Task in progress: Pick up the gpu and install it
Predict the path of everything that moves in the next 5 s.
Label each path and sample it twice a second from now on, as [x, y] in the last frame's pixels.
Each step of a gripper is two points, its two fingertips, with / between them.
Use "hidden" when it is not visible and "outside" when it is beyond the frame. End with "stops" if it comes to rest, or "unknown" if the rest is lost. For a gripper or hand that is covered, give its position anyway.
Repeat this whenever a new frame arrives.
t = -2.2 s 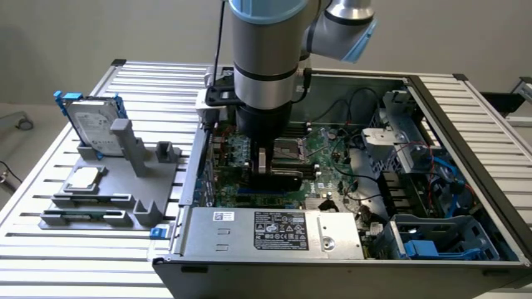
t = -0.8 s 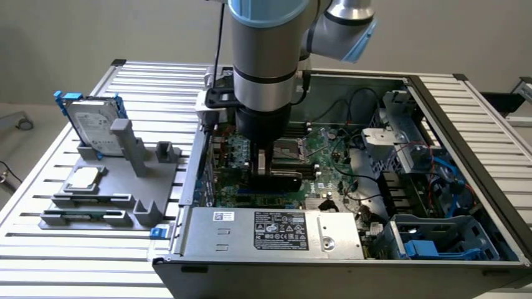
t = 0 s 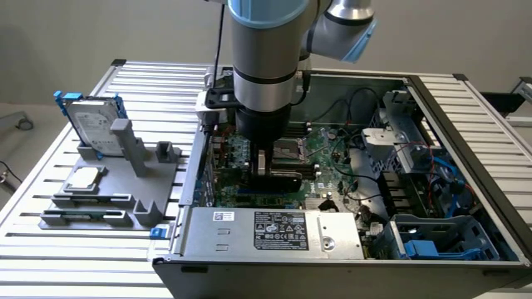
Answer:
gripper: [259, 172]/[260, 179] [259, 168]/[259, 182] [259, 163]/[259, 180] [259, 157]/[259, 174] [259, 159]/[259, 167] [259, 163]/[259, 163] stops

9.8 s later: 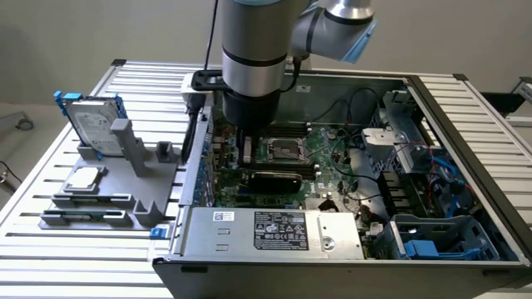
gripper: [245, 164]/[245, 164] [242, 163]/[242, 163] [239, 161]/[239, 162] [235, 161]/[235, 161] [231, 160]/[231, 160] [227, 159]/[227, 160] [225, 159]/[225, 159] stops

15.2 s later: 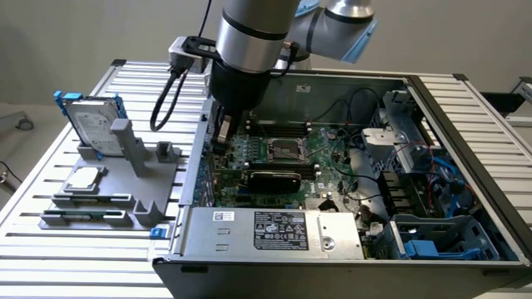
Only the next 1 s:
gripper: [219, 152]/[219, 152] [228, 152]/[228, 152] [238, 152]/[238, 152]

